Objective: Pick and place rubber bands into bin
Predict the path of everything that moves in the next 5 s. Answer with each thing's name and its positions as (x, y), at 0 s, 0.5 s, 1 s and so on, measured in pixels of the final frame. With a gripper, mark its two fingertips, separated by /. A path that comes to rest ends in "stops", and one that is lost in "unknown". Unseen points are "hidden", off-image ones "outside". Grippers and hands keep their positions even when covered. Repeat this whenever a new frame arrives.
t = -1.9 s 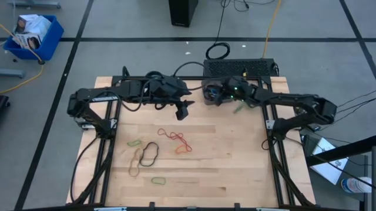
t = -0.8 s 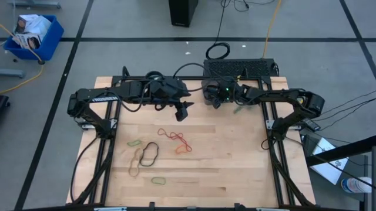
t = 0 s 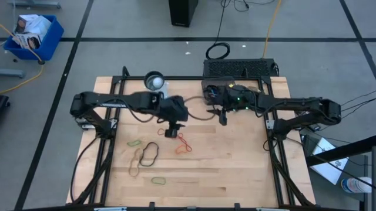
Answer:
robot's left gripper: (186, 118)/(184, 126) (187, 132)/(185, 140) (184, 136)/(181, 143) (183, 140)/(182, 143) (183, 141)/(183, 142) (185, 136)/(185, 137) (186, 130)/(186, 131) (186, 129)/(186, 132) (187, 129)/(186, 138) (180, 129)/(178, 138) (181, 129)/(180, 139)

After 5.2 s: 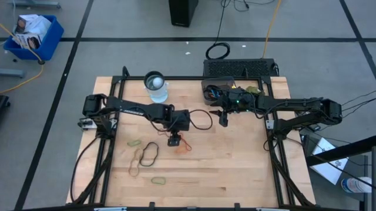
robot's left gripper: (181, 130)/(181, 139) (182, 130)/(179, 140) (183, 135)/(178, 144) (184, 138)/(178, 145) (182, 139)/(179, 143) (184, 137)/(182, 140) (182, 138)/(180, 141) (182, 140)/(182, 141) (183, 140)/(183, 140) (185, 138)/(184, 140) (187, 138)/(187, 140)

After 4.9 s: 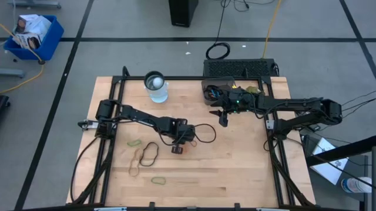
red rubber band: (186, 139) (186, 139) (186, 139) (186, 139) (186, 139) (187, 139) (187, 139) (189, 130) (196, 110) (198, 110) (200, 110)
robot's left gripper: (186, 138)/(185, 140) (187, 138)/(187, 140) (187, 142)/(187, 144) (187, 142)/(187, 143) (187, 140)/(187, 144) (185, 143)/(185, 147) (187, 145)/(187, 145) (190, 135)/(190, 135) (193, 111)/(193, 111) (199, 109)/(199, 109) (201, 108)/(201, 108)
robot's right gripper: (210, 112)/(211, 106) (210, 112)/(211, 106) (210, 112)/(211, 106) (210, 112)/(211, 106) (210, 112)/(211, 106) (210, 112)/(211, 106) (210, 112)/(211, 106) (210, 112)/(211, 106) (209, 112)/(210, 107) (202, 109)/(203, 103) (201, 111)/(202, 105)

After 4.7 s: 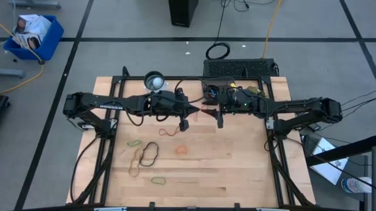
red rubber band: (199, 111) (200, 110) (201, 109) (203, 111) (202, 111) (200, 114) (206, 101) (213, 88) (215, 86) (212, 91) (212, 93)
robot's left gripper: (199, 109)/(199, 109) (201, 108)/(201, 108) (203, 106)/(203, 106) (203, 106)/(203, 106) (203, 104)/(203, 105) (204, 104)/(204, 106) (198, 106)/(199, 114) (188, 110)/(190, 119) stops
robot's right gripper: (202, 109)/(202, 103) (201, 112)/(201, 107) (200, 114)/(200, 108) (199, 112)/(199, 111) (199, 112)/(199, 111) (199, 112)/(199, 111) (201, 105)/(201, 105) (213, 86)/(213, 86) (215, 88)/(215, 88) (215, 94)/(216, 94) (213, 96)/(217, 92)

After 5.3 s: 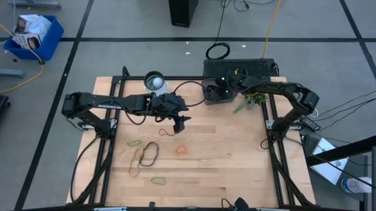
red rubber band: (170, 131) (170, 131) (170, 131) (170, 131) (170, 131) (170, 131) (170, 131) (170, 129) (177, 119) (182, 114) (186, 113)
robot's left gripper: (189, 110)/(191, 118) (183, 112)/(185, 120) (174, 126)/(176, 133) (172, 129)/(175, 136) (173, 128)/(176, 135) (173, 130)/(175, 136) (175, 133)/(176, 134) (177, 133)/(177, 133) (180, 121)/(180, 121) (188, 112)/(188, 113) (191, 110)/(191, 110)
robot's right gripper: (213, 93)/(218, 89) (204, 107)/(205, 101) (204, 115)/(204, 108) (206, 117)/(207, 111) (206, 117)/(207, 111) (206, 117)/(207, 110) (206, 117)/(207, 110) (207, 115)/(208, 109) (213, 105)/(214, 98) (211, 110)/(211, 103) (199, 118)/(198, 110)

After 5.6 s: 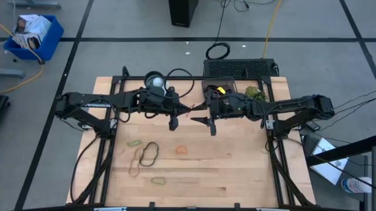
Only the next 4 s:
red rubber band: (190, 110) (188, 112) (189, 112) (190, 111) (190, 111) (192, 110) (192, 112) (199, 102) (205, 92)
robot's left gripper: (191, 110)/(191, 110) (191, 110)/(191, 110) (191, 111)/(191, 112) (192, 112)/(192, 112) (191, 111)/(192, 112) (191, 108)/(191, 109) (189, 108)/(190, 114) (176, 113)/(178, 121) (177, 113)/(180, 120)
robot's right gripper: (191, 117)/(191, 110) (192, 114)/(193, 106) (193, 113)/(193, 105) (193, 112)/(193, 107) (193, 110)/(193, 109) (193, 110)/(193, 110) (193, 110)/(193, 110) (207, 84)/(207, 84) (211, 74)/(211, 74)

